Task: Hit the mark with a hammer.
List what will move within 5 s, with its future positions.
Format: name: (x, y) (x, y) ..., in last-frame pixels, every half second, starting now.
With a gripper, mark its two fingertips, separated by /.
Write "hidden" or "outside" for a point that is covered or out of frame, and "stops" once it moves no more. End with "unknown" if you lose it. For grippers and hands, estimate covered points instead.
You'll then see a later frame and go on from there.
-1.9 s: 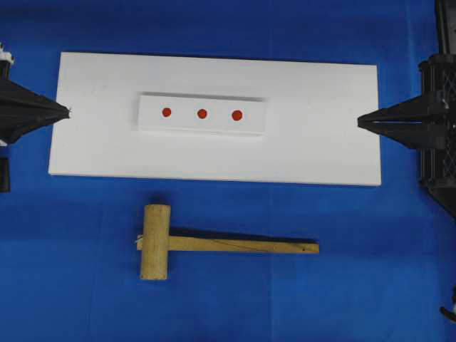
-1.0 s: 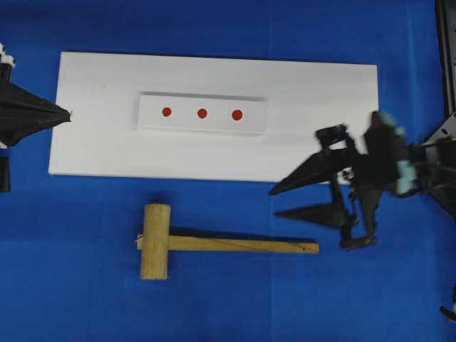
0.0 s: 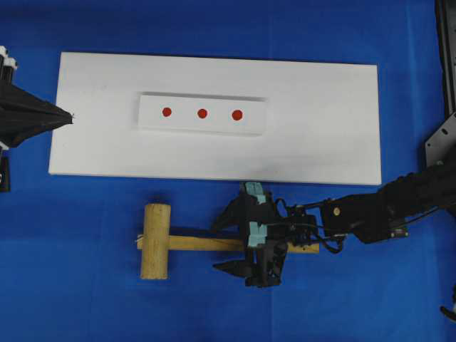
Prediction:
wooden mallet: (199, 244) (199, 244) (204, 248) (208, 244) (200, 186) (193, 153) (188, 130) (182, 117) stops
left gripper: (73, 116)/(73, 122) (73, 117)/(73, 123) (73, 117)/(73, 123) (73, 118)/(73, 124) (72, 118)/(72, 124) (72, 118)/(72, 124) (72, 118)/(72, 124) (72, 115)/(71, 126) (74, 104)/(69, 136) (83, 99)/(76, 143) (107, 98)/(106, 142)
right gripper: (210, 229)/(212, 266) (205, 232)/(207, 261) (207, 239)/(209, 257) (213, 234)/(216, 251) (210, 178)/(211, 194) (202, 144)/(204, 160) (193, 120)/(197, 137) (183, 106)/(191, 124) (181, 107)/(189, 125) stops

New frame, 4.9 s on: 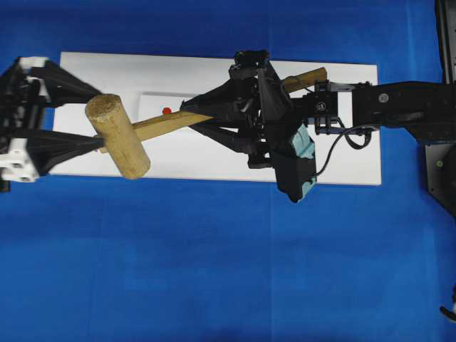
wooden mallet: (180, 120) (180, 121) (180, 120) (177, 118) (174, 113) (173, 113) (172, 114) (172, 116) (173, 114) (178, 107) (190, 110)
left gripper: (105, 97)/(104, 143) (120, 101)/(118, 137) (131, 104)/(129, 132) (131, 101)/(130, 131) (130, 101)/(130, 132) (130, 103)/(130, 136) (130, 104)/(129, 138) (130, 105)/(129, 139) (130, 105)/(129, 143) (122, 101)/(121, 144) (92, 94)/(91, 137)
right gripper: (180, 108)/(188, 126) (180, 109)/(189, 127) (181, 107)/(190, 128) (186, 96)/(195, 130) (193, 91)/(201, 132) (198, 92)/(203, 133) (198, 93)/(201, 130) (197, 100)/(200, 124) (198, 104)/(200, 117) (204, 100)/(205, 112) (216, 104)/(216, 115)

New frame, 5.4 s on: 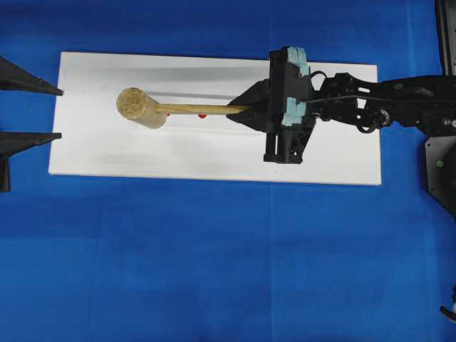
wooden mallet: (200, 109) (203, 101) (208, 103) (214, 109) (217, 89) (240, 84) (251, 103) (264, 114) (278, 120) (288, 121) (297, 94)
right gripper: (227, 105)/(226, 116) (229, 97)/(227, 108) (234, 100)/(232, 113) (241, 108)/(238, 120) (248, 88)/(245, 100) (272, 85)/(268, 98) (279, 104)/(275, 116) (290, 114)/(286, 126) (304, 119)/(299, 131) (313, 120)/(310, 132) (329, 93)/(324, 108)

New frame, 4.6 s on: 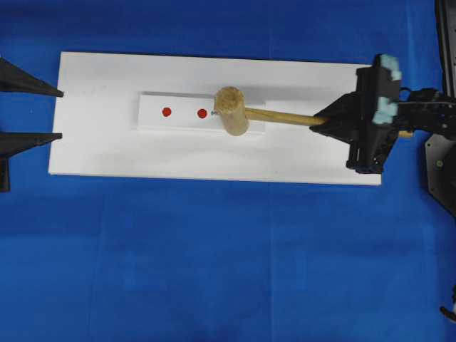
wooden mallet: (286, 118) (300, 88) (286, 91) (252, 90) (219, 88) (192, 87) (192, 88) (191, 91) (191, 94) (191, 98) (194, 103)
left gripper: (64, 94)/(63, 136) (64, 94)/(63, 136) (64, 94)/(63, 136) (68, 90)/(67, 133) (72, 87)/(72, 130) (82, 81)/(84, 126) (116, 67)/(123, 114) (131, 69)/(137, 110) (147, 71)/(151, 105) (157, 74)/(160, 104) (156, 77)/(159, 107)
right gripper: (313, 115)/(309, 128) (333, 88)/(328, 103) (319, 90)/(314, 105) (286, 88)/(281, 103) (252, 86)/(248, 100) (225, 84)/(222, 98) (225, 85)/(221, 99) (225, 87)/(221, 102) (224, 90)/(220, 104) (224, 94)/(221, 108) (224, 86)/(221, 122)

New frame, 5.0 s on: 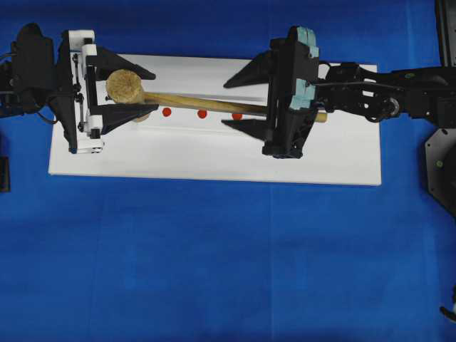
wooden mallet: (194, 103) (187, 107) (181, 113) (178, 123) (178, 126) (177, 130) (191, 128) (205, 126) (219, 125) (214, 167) (208, 210)
left gripper: (156, 77)/(159, 107) (149, 89)/(155, 106) (144, 101)/(151, 107) (145, 114)/(147, 117) (146, 118)/(147, 120) (146, 119)/(147, 122) (131, 119)/(132, 122) (116, 119)/(117, 122) (101, 120)/(102, 123) (100, 104)/(102, 122) (99, 88)/(102, 121)
right gripper: (224, 86)/(221, 122) (221, 84)/(219, 125) (217, 84)/(216, 128) (209, 90)/(210, 134) (205, 110)/(207, 128) (204, 116)/(207, 133) (218, 116)/(220, 133) (233, 116)/(233, 132) (247, 115)/(246, 132) (242, 157)/(242, 174) (237, 199)/(237, 216)

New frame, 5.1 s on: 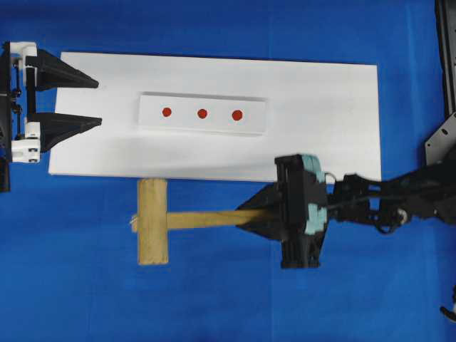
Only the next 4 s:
wooden mallet: (207, 219) (202, 235) (200, 242) stops
left gripper: (98, 84)/(102, 121) (99, 83)/(102, 121) (98, 84)/(102, 122) (98, 84)/(102, 122) (98, 85)/(101, 122) (98, 85)/(101, 123) (93, 88)/(95, 127) (87, 90)/(88, 131) (83, 93)/(83, 134)
right gripper: (236, 209)/(236, 226) (229, 226)/(229, 242) (228, 232)/(227, 248) (227, 229)/(227, 253) (226, 226)/(227, 258) (224, 223)/(227, 263) (255, 175)/(255, 217) (286, 126)/(284, 171) (311, 87)/(308, 134)

